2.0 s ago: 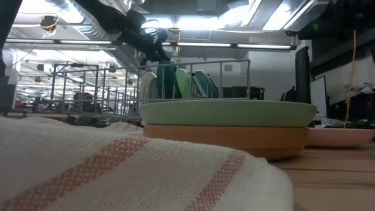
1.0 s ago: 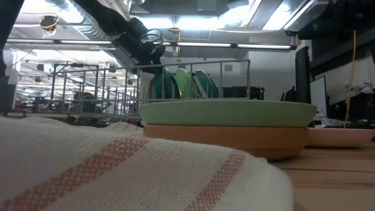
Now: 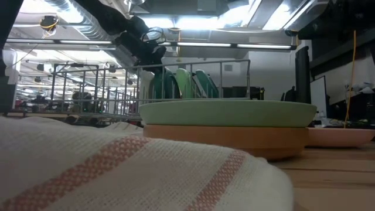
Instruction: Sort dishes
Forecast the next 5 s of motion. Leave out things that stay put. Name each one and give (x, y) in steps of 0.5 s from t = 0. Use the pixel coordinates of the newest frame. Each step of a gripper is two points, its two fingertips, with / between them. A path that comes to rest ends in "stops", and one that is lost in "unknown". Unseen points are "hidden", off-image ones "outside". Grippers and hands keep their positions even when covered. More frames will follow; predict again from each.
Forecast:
dark teal plate: (167, 92) (165, 91) (162, 91) (158, 91) (158, 91) (158, 91) (158, 93) stops
robot's left gripper: (160, 73)/(164, 71) (157, 69)/(161, 68) (156, 70)/(160, 70) (153, 72)/(157, 71) (153, 72)/(157, 71) (153, 72)/(157, 71) (152, 72)/(159, 71) (145, 57)/(159, 56) (152, 45)/(163, 37) (171, 33)/(179, 9) outside
robot's right gripper: (300, 28)/(301, 31) (300, 28)/(301, 31) (301, 29)/(301, 33) (301, 29)/(301, 33) (309, 25)/(308, 30) (319, 21)/(315, 27) stops

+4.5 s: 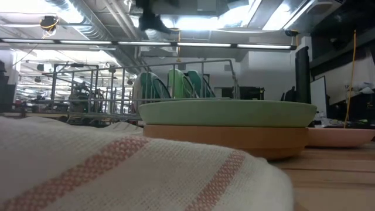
large pale green plate: (227, 113) (227, 113) (227, 113) (227, 113) (227, 113) (228, 114) (228, 116) (228, 105) (253, 61) (265, 11) (245, 0)
robot's left gripper: (171, 33)/(179, 9) outside outside (220, 99)/(204, 25) (206, 118)/(193, 118) (202, 122)/(189, 126) (200, 125)/(195, 127) (204, 119)/(204, 119) (259, 21)/(260, 21) outside outside
robot's right gripper: (319, 21)/(315, 27) (319, 21)/(315, 27) (319, 21)/(315, 27) (319, 21)/(315, 27) (311, 20)/(308, 26) (310, 21)/(308, 26) (310, 21)/(308, 26) (310, 21)/(308, 26) stops

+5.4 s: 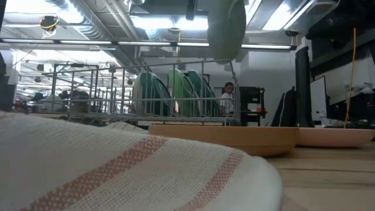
large pale green plate: (227, 21) (215, 39) (203, 56) (197, 76) (195, 84) (195, 85) (192, 88) stops
robot's left gripper: outside (215, 10)/(215, 10) (197, 22)/(197, 22) (195, 41)/(195, 41) (193, 56)/(194, 51) (190, 59)/(192, 47) (184, 38)/(184, 27) outside outside (193, 9)/outside (261, 50)/(266, 39)
robot's right gripper: (312, 25)/(309, 30) (313, 28)/(310, 33) (314, 32)/(312, 36) (314, 32)/(312, 36) (311, 33)/(309, 37) (307, 43)/(305, 46) (306, 45)/(304, 48) (304, 35)/(302, 39) stops

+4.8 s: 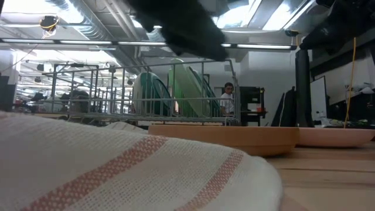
orange plate: (224, 140) (224, 140) (224, 140) (225, 140) (234, 141) (234, 141) (234, 141) (229, 141) (229, 133) (196, 91) (155, 40)
robot's left gripper: (224, 55)/(221, 42) (303, 61)/(317, 55) (287, 103)/(298, 104) (270, 124)/(279, 126) (267, 132)/(286, 129) (268, 127)/(291, 120) (259, 130)/(283, 125) (230, 150)/(243, 154) (239, 154)/(241, 155) (298, 8)/(299, 7) outside

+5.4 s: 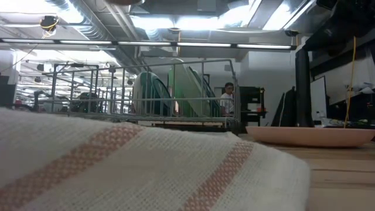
orange plate: (122, 0) (122, 3) (145, 20) (163, 46) (164, 61) (164, 69) (163, 75) (162, 85) (159, 91) (153, 88) (152, 90)
robot's left gripper: outside outside outside (165, 19)/(165, 19) (166, 30)/(166, 30) (167, 40)/(167, 40) (167, 48)/(167, 44) (164, 67)/(165, 61) (159, 74)/(162, 65) (152, 59)/(155, 50) (145, 72)/(149, 63)

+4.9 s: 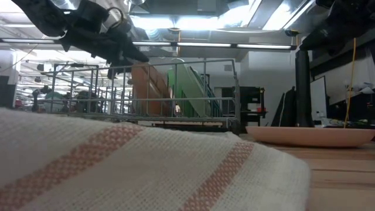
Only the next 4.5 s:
pink plate: (312, 137) (312, 137) (312, 137) (312, 137) (312, 137) (312, 137) (312, 137) (307, 128) (305, 121) (302, 114)
robot's left gripper: (145, 69)/(149, 61) (144, 68)/(148, 59) (144, 32)/(144, 19) outside outside (313, 61)/(320, 66) (293, 117)/(301, 123) (278, 138)/(284, 144) (278, 139)/(280, 143) (313, 107)/(313, 107)

